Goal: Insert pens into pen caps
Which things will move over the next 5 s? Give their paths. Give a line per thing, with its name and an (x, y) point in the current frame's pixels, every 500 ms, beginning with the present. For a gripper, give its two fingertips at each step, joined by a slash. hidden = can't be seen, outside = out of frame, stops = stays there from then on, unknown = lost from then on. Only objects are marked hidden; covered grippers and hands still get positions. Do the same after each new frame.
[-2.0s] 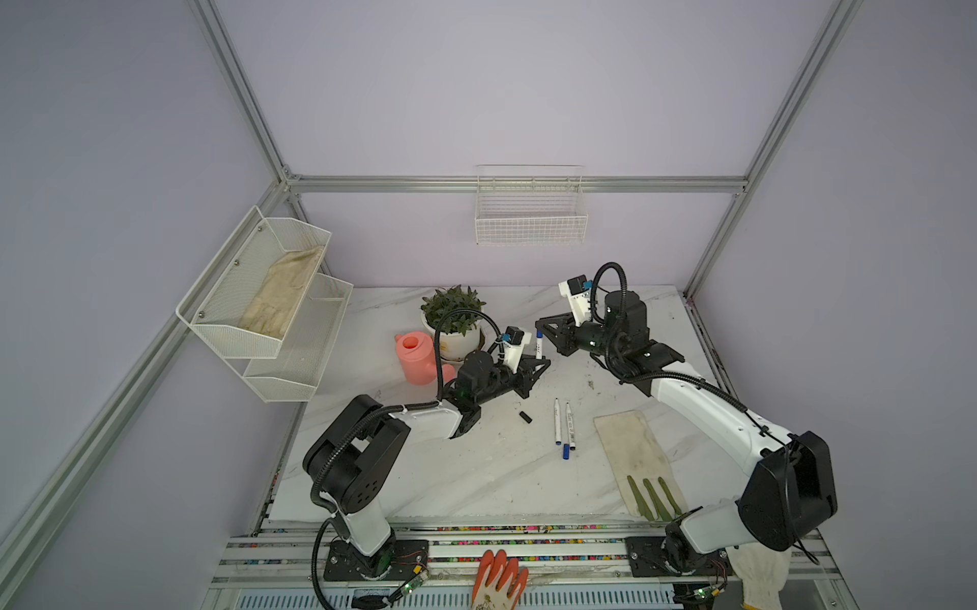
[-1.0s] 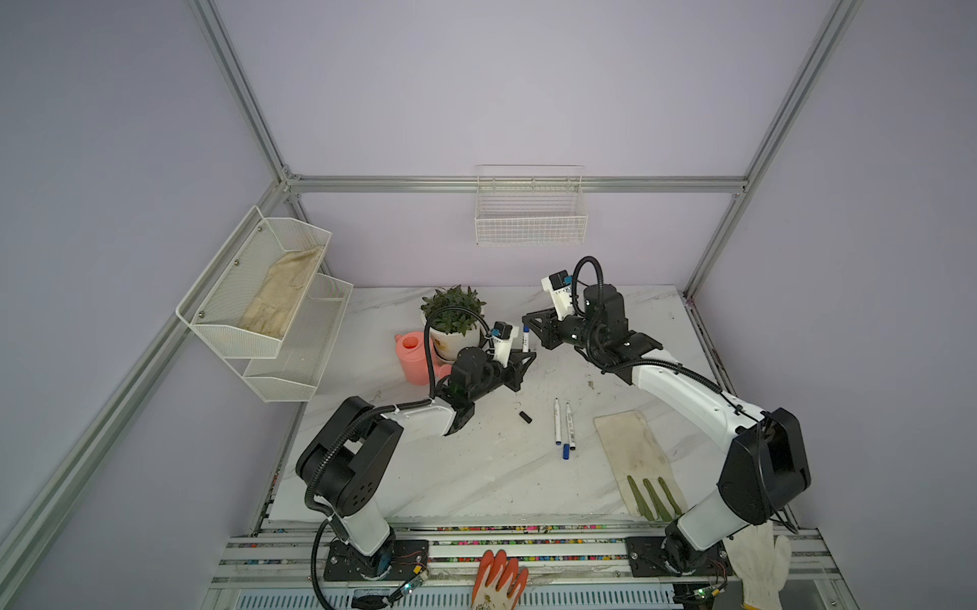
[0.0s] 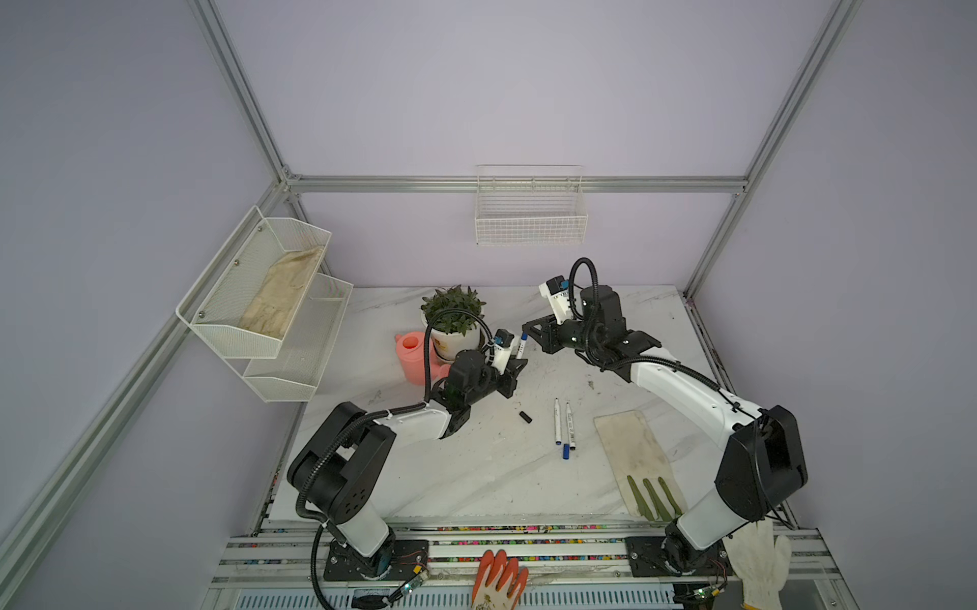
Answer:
white marker pen: (519, 354) (525, 363) (540, 372) (544, 375) (544, 377) (540, 376) (535, 370) (533, 359) (532, 347) (533, 338) (534, 335)
blue pen cap: (524, 335) (530, 345) (544, 354) (547, 357) (547, 358) (543, 357) (539, 351) (539, 340) (537, 329) (538, 321) (539, 319)
robot's left gripper: (523, 357)/(525, 359) (532, 368)/(535, 370) (543, 372)/(546, 374) (549, 377)/(552, 379) (549, 379)/(552, 381) (549, 380)/(551, 382) (531, 375)/(533, 376) (528, 359)/(531, 361) (534, 348)/(537, 350) (540, 331)/(542, 333) (537, 330)/(539, 331)
robot's right gripper: (524, 331)/(527, 329) (528, 337)/(531, 335) (528, 336)/(536, 333) (526, 332)/(536, 329) (529, 340)/(538, 337) (532, 346)/(536, 345) (518, 344)/(521, 343) (524, 331)/(527, 330) (524, 322)/(528, 320) (528, 312)/(531, 310) (529, 308)/(533, 307)

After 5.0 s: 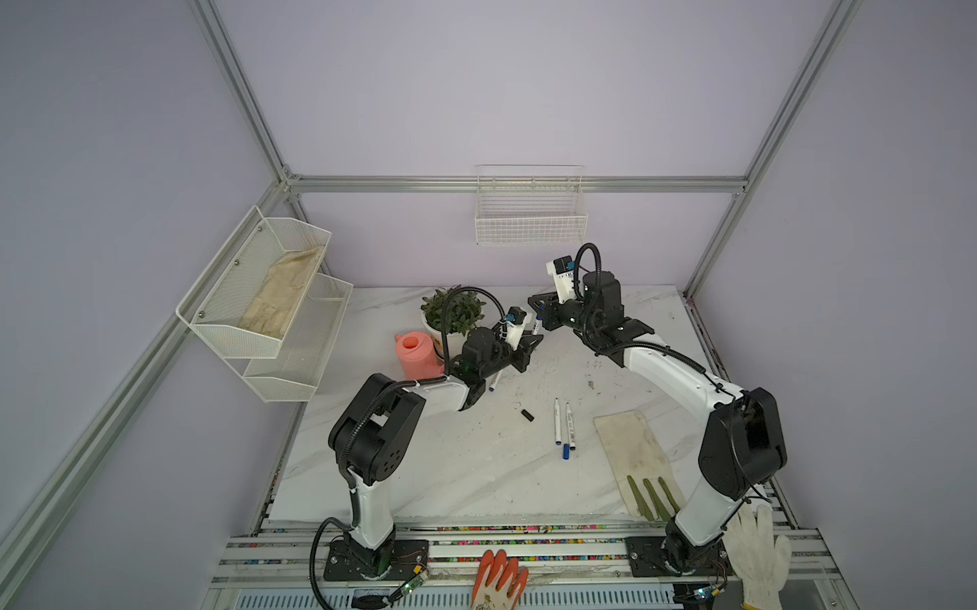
white marker pen: (534, 335) (527, 362) (524, 373) (515, 377) (517, 375) (519, 376) (519, 377) (519, 378) (519, 378) (519, 378) hidden
blue pen cap: (539, 319) (532, 345) (528, 354) (518, 360) (522, 359) (524, 362) (525, 363) (525, 363) (525, 363) (525, 363) hidden
white marker pen: (557, 421) (557, 421) (557, 421) (557, 421) (557, 421) (557, 421) (557, 421) (557, 421) (557, 421) hidden (553, 387)
robot's left gripper: (537, 329)/(539, 331) (526, 373)/(529, 375) (524, 375)/(527, 377) (516, 392)/(519, 393) (516, 389)/(518, 390) (513, 381)/(520, 383) (512, 374)/(525, 378) (553, 395)/(570, 409) (545, 414)/(559, 430) (550, 420)/(552, 423) (547, 391)/(549, 392)
robot's right gripper: (529, 308)/(533, 307) (524, 340)/(528, 340) (520, 345)/(528, 345) (537, 317)/(546, 319) (543, 323)/(552, 325) (548, 331)/(556, 333) (551, 338)/(559, 340) (557, 337)/(566, 339) stops

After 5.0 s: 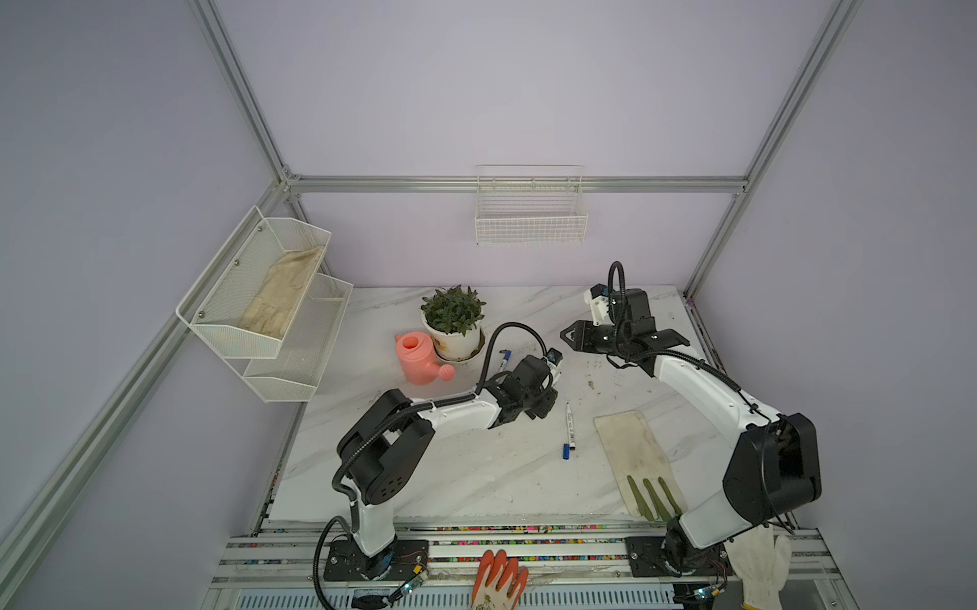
white marker pen: (553, 387) (545, 348) (545, 349) (547, 353) (548, 357) (548, 360) (548, 360) (521, 355) (509, 349) stops
robot's left gripper: (547, 392)/(549, 393) (543, 352)/(546, 353) (548, 355)/(550, 356) (545, 354)/(558, 359) (546, 361)/(558, 366) (549, 367)/(557, 370) (552, 369)/(555, 370) (526, 367)/(529, 368) (512, 360)/(516, 360) stops
robot's right gripper: (562, 334)/(573, 335) (553, 343)/(563, 345) (547, 339)/(555, 342) (547, 341)/(550, 342) (547, 342)/(550, 343) (548, 343)/(551, 344) (549, 344)/(551, 345) (543, 392)/(552, 392) (566, 453)/(578, 451) (562, 459)/(574, 456) (555, 452)/(566, 449)

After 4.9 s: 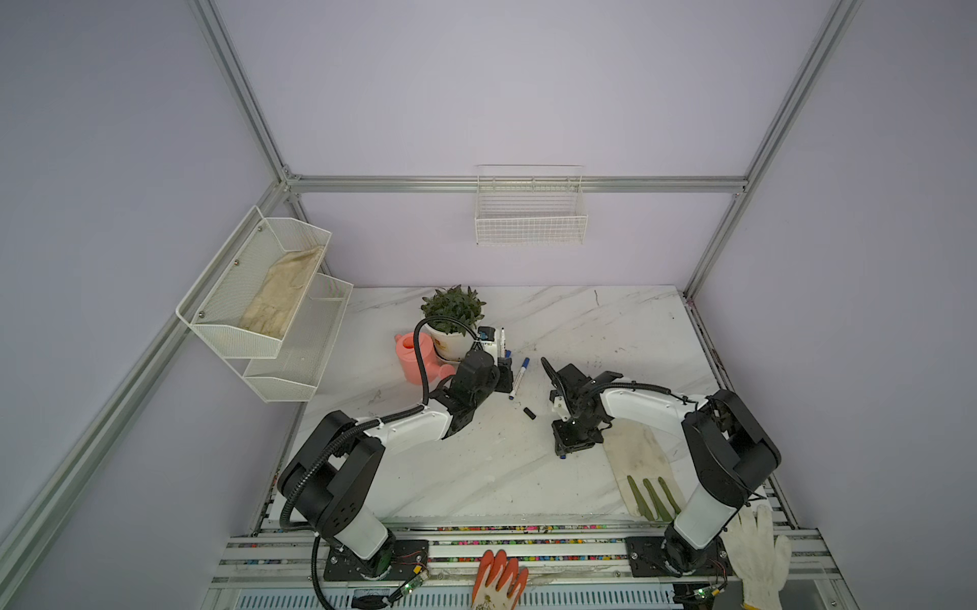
white marker pen: (502, 349) (502, 349) (509, 356) (521, 364) (527, 367) stops
robot's left gripper: (507, 361)/(510, 361) (507, 361)/(510, 362) (508, 367)/(511, 367) (526, 377)/(529, 379) (530, 380)/(533, 382) (531, 382)/(534, 383) (532, 381)/(535, 382) stops
robot's right gripper: (557, 452)/(569, 450) (556, 452)/(563, 449) (543, 430)/(547, 428) (539, 338)/(543, 337) (531, 330)/(535, 329) (530, 339)/(533, 339) (531, 340)/(534, 340) (535, 340)/(538, 339) (534, 342)/(538, 341) (535, 349)/(538, 348) (533, 353)/(536, 352)

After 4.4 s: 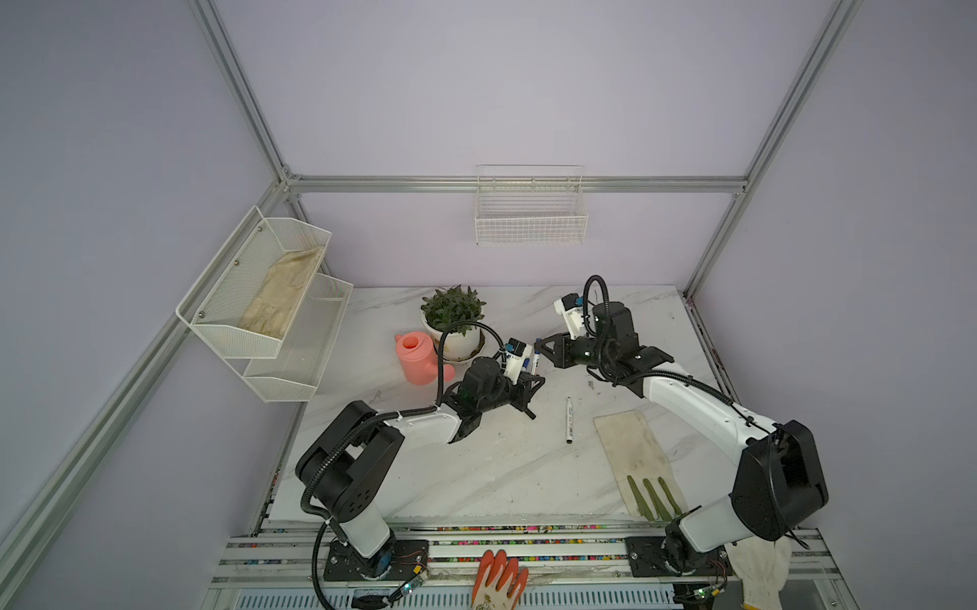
white marker pen: (534, 368) (534, 368) (534, 369) (534, 369) (539, 373) (541, 375) (538, 368) (539, 358) (542, 348) (546, 346) (549, 365)
blue pen cap: hidden hidden hidden hidden hidden hidden (539, 342) (542, 337) (547, 331) (555, 327) (560, 346)
robot's left gripper: (540, 377)/(542, 379) (535, 375)/(538, 377) (537, 372)/(540, 374) (541, 374)/(543, 376) (550, 382)/(553, 384) (549, 380)/(552, 382) (545, 371)/(547, 373) (535, 364)/(537, 366) (545, 347)/(548, 349) (551, 345)/(553, 348) (552, 377)/(555, 379)
robot's right gripper: (535, 348)/(538, 348) (533, 353)/(536, 352) (534, 347)/(537, 346) (533, 348)/(538, 347) (531, 343)/(537, 342) (532, 350)/(536, 350) (528, 345)/(531, 344) (525, 345)/(529, 344) (533, 335)/(537, 334) (544, 327)/(547, 326) (543, 352)/(546, 353)

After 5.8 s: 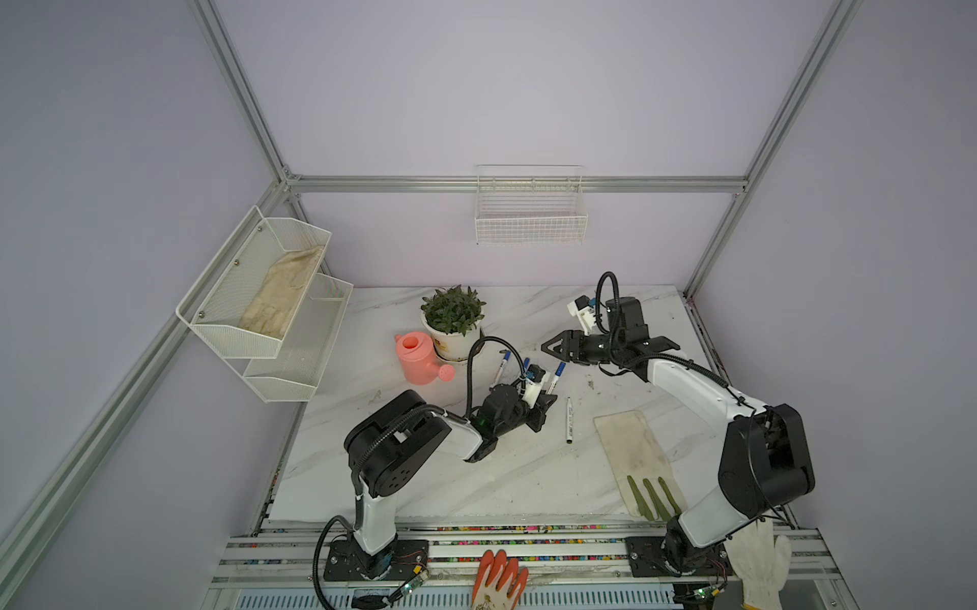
white marker pen: (550, 389) (548, 390) (548, 391) (548, 392) (547, 385) (546, 373) (546, 357) (552, 343) (548, 371) stops
blue pen cap: (560, 369) (557, 372) (558, 373) (558, 373) (557, 367) (554, 355) (552, 340) (557, 323) (554, 353) stops
robot's left gripper: (554, 395)/(556, 397) (551, 399)/(553, 401) (552, 395)/(554, 397) (551, 398)/(554, 400) (549, 399)/(551, 401) (548, 378)/(551, 380) (546, 364)/(549, 366) (565, 351)/(568, 354) (555, 374)/(558, 377) stops
robot's right gripper: (542, 347)/(554, 350) (554, 340)/(567, 344) (554, 354)/(559, 356) (555, 361)/(558, 362) (551, 364)/(552, 364) (546, 345)/(547, 345) (546, 339)/(546, 338) (547, 365)/(548, 365) (569, 314)/(572, 314) (544, 348)/(546, 348) (543, 335)/(549, 334)

